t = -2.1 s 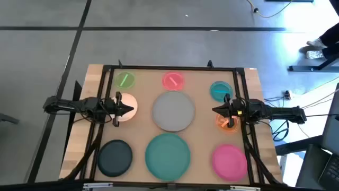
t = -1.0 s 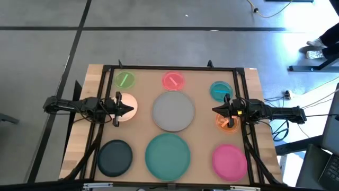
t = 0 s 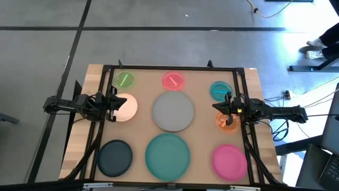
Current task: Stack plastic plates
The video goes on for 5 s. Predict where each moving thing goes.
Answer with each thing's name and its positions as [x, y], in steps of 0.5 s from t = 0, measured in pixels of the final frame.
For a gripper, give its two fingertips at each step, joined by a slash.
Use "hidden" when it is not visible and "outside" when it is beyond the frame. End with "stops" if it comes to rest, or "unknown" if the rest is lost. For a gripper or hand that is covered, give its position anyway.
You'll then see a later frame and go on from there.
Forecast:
large teal plate: [168, 157] [168, 157] [168, 157] [168, 157] [168, 157] [168, 157] [171, 156] [173, 153] [172, 139] [172, 122] [173, 117]
robot's left gripper: [126, 98]/[126, 98] [121, 104]/[121, 104] [130, 106]/[130, 106] [133, 111]/[133, 111] [136, 110]/[136, 111] [136, 108]/[136, 109] [134, 105]/[134, 105] [135, 105]/[135, 105] [136, 102]/[136, 102] stops
robot's right gripper: [212, 106]/[212, 105] [200, 112]/[200, 112] [182, 131]/[182, 131] [176, 137]/[176, 132] [174, 137]/[175, 132] [173, 136]/[173, 132] [173, 134]/[173, 133] [173, 131]/[173, 131] [175, 115]/[175, 115] [178, 95]/[178, 95] [179, 90]/[179, 90]

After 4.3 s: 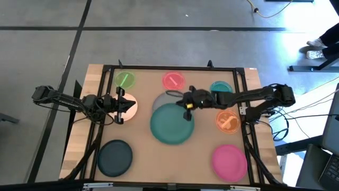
large teal plate: [172, 124] [173, 119] [173, 114] [173, 111] stops
magenta plate: [229, 162] [229, 162] [229, 162] [229, 162] [229, 162] [229, 162] [229, 162] [229, 162] [228, 160] [207, 152] [184, 130]
robot's right gripper: [176, 102]/[176, 102] [179, 90]/[179, 90] [179, 91]/[179, 91] [178, 94]/[179, 94] [185, 101]/[186, 96] [208, 121]/[209, 116] [223, 141]/[224, 136] [223, 146]/[223, 142] [220, 144]/[220, 143] [208, 137]/[208, 137] [191, 116]/[191, 116]

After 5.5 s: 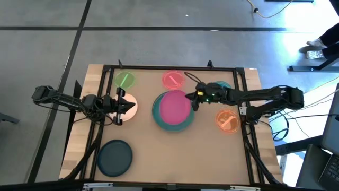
dark navy plate: [115, 158] [115, 158] [115, 158] [115, 158] [115, 158] [115, 158] [115, 158] [115, 158] [115, 158] [125, 152] [135, 146]
robot's left gripper: [135, 104]/[135, 104] [135, 104]/[135, 104] [135, 103]/[135, 104] [137, 102]/[137, 103] [142, 104]/[143, 108] [145, 117]/[145, 122] [130, 139]/[129, 143] [122, 139]/[122, 143] [122, 139]/[122, 143] [123, 140]/[123, 141] [126, 139]/[126, 139]
robot's right gripper: [185, 97]/[185, 97] [183, 100]/[183, 100] [182, 100]/[182, 100] [181, 101]/[181, 100] [180, 102]/[181, 99] [185, 126]/[183, 121] stops

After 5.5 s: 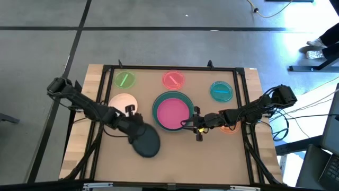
dark navy plate: [145, 140] [159, 125] [167, 112] [170, 111] [171, 112] stops
robot's left gripper: [142, 122]/[142, 122] [153, 108]/[153, 108] [159, 95]/[160, 95] [163, 97]/[163, 97] [164, 98]/[164, 99] [162, 97]/[164, 100] [143, 108]/[144, 112] [130, 117]/[132, 120] [127, 120]/[128, 123] stops
robot's right gripper: [183, 128]/[183, 122] [183, 127]/[183, 121] [187, 119]/[188, 114] [190, 119]/[191, 113] stops

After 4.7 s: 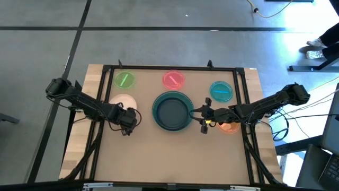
pale peach plate: [122, 108] [122, 108] [134, 107] [145, 105] [160, 107] [169, 108] [171, 112] [170, 112] [171, 111] stops
robot's left gripper: [127, 118]/[128, 121] [126, 121]/[127, 124] [130, 120]/[130, 120] [145, 119]/[145, 120] [160, 123]/[160, 124] [166, 122]/[166, 123] [167, 123]/[166, 125] [157, 122]/[157, 125] [158, 117]/[158, 121] [159, 125]/[159, 129] [157, 126]/[157, 130]
robot's right gripper: [190, 117]/[191, 111] [190, 117]/[191, 111] [190, 116]/[192, 110] [190, 116]/[192, 110] [190, 116]/[192, 110] [190, 116]/[192, 110] [190, 116]/[192, 110] [190, 116]/[191, 110] [190, 116]/[191, 110] [191, 114]/[193, 108] [206, 102]/[209, 98]

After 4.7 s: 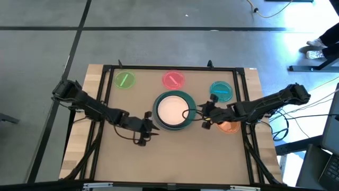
small translucent turquoise plate: [221, 92] [221, 92] [221, 92] [215, 91] [208, 91] [201, 90] [185, 99] [179, 103] [176, 105] [175, 107] [174, 108]
robot's left gripper: [160, 130]/[159, 134] [157, 124]/[157, 128] stops
robot's right gripper: [196, 112]/[198, 106] [210, 99]/[213, 95] [211, 98]/[215, 95] [213, 97]/[214, 96] [212, 95]/[212, 95] [198, 97]/[198, 97] [187, 106]/[187, 106] [179, 116]/[179, 116] [178, 115]/[178, 115] [177, 116]/[178, 112] [193, 115]/[193, 111]

